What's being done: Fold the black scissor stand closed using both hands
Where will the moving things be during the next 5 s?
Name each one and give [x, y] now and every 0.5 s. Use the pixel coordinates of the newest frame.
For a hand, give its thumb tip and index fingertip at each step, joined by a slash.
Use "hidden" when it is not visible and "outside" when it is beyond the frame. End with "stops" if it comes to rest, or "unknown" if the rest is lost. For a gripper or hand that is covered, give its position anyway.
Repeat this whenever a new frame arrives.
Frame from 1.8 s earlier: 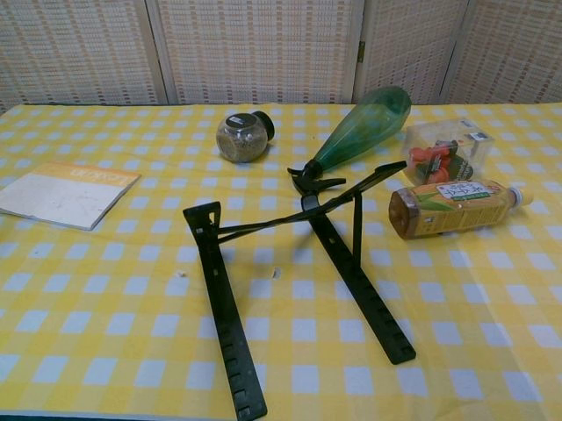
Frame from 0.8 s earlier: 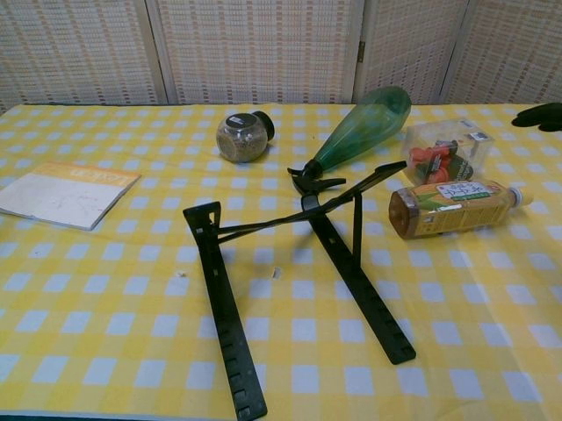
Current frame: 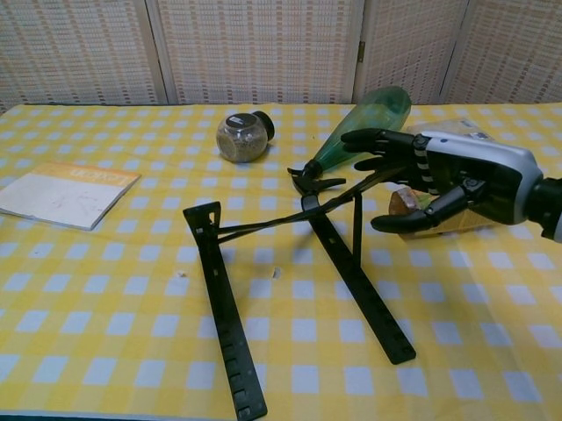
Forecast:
black folding scissor stand: [290, 277] [248, 296] [228, 301] [220, 296] [210, 273] [209, 257] [212, 246] stops
right robot hand: [372, 224]/[342, 138] [316, 235]/[287, 146] [330, 266]/[283, 151] [287, 229]/[247, 124] [260, 173]/[239, 90] [256, 152]/[247, 83] [266, 151]/[259, 90] [301, 192]/[283, 131] [292, 209]/[289, 158] [282, 213]/[287, 163] [281, 212]/[286, 162]

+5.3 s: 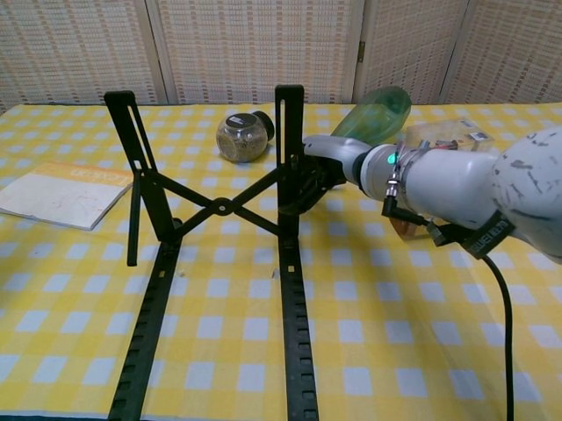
black folding scissor stand: [216, 247] [229, 244] [229, 244] [232, 242] [230, 241] [225, 240] [222, 240] [221, 239] [213, 253] [214, 311] [214, 311]
left robot hand: outside [4, 217]/[47, 98] [101, 219]/[140, 112] [149, 207]/[177, 118] [162, 196]/[183, 128] [164, 194]/[184, 148] [166, 192]/[179, 159] [113, 195]/[138, 119] [29, 191]/[59, 102] [16, 180]/[49, 85] [122, 217]/[172, 135]
right robot hand: [281, 210]/[286, 161] [290, 203]/[272, 164] [297, 150]/[282, 101] [320, 141]/[305, 90] [328, 144]/[311, 92] [332, 148]/[313, 97] [335, 157]/[313, 104] [317, 166]/[296, 115] [306, 198]/[267, 136] [417, 267]/[329, 177] [360, 275]/[299, 227]

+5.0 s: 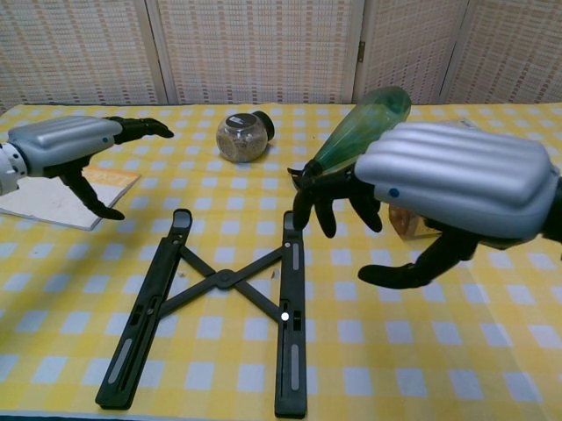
black folding scissor stand: [214, 311] [214, 311] [214, 311] [214, 311] [214, 312] [211, 315] [208, 323] [205, 327] stops
left robot hand: [122, 217]/[172, 135] [143, 246]/[198, 169] [149, 264]/[203, 185] [149, 267]/[202, 188] [148, 268]/[203, 190] [150, 272]/[208, 194] [161, 280]/[220, 200] [168, 281]/[227, 200] [147, 259]/[197, 173] [130, 255]/[178, 170] [120, 255]/[165, 171]
right robot hand: [360, 275]/[299, 227] [313, 301]/[271, 267] [326, 320]/[287, 290] [321, 323]/[286, 296] [313, 316]/[279, 292] [297, 315]/[258, 294] [278, 322]/[235, 300] [258, 329]/[198, 294] [253, 332]/[153, 276] [271, 335]/[168, 303] [260, 348]/[160, 320]

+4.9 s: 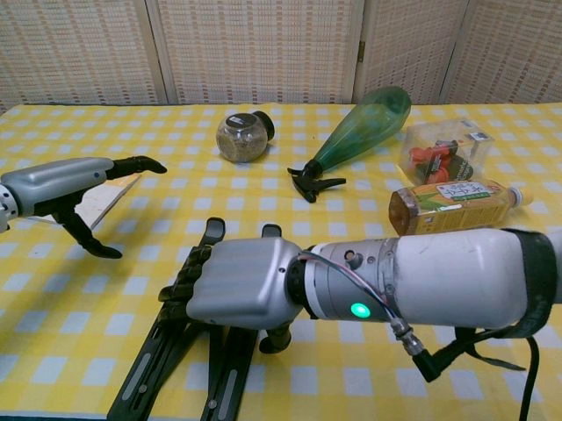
black folding scissor stand: [201, 327] [197, 327] [182, 324] [170, 319] [161, 313] [164, 313] [179, 314] [194, 313] [200, 314] stops
left robot hand: [120, 255]/[165, 171] [118, 256]/[162, 171] [110, 256]/[154, 171] [106, 259]/[150, 174] [104, 261]/[148, 176] [102, 263]/[146, 178] [103, 264]/[148, 178] [98, 250]/[141, 163] [67, 211]/[100, 121] [0, 162]/[8, 68] outside
right robot hand: [262, 347]/[161, 319] [252, 348]/[156, 320] [237, 346]/[139, 317] [221, 334]/[126, 306] [208, 326]/[117, 301] [202, 314]/[126, 293] [215, 308]/[160, 296] [243, 287]/[176, 258] [318, 226]/[235, 157] [492, 145]/[433, 46] outside

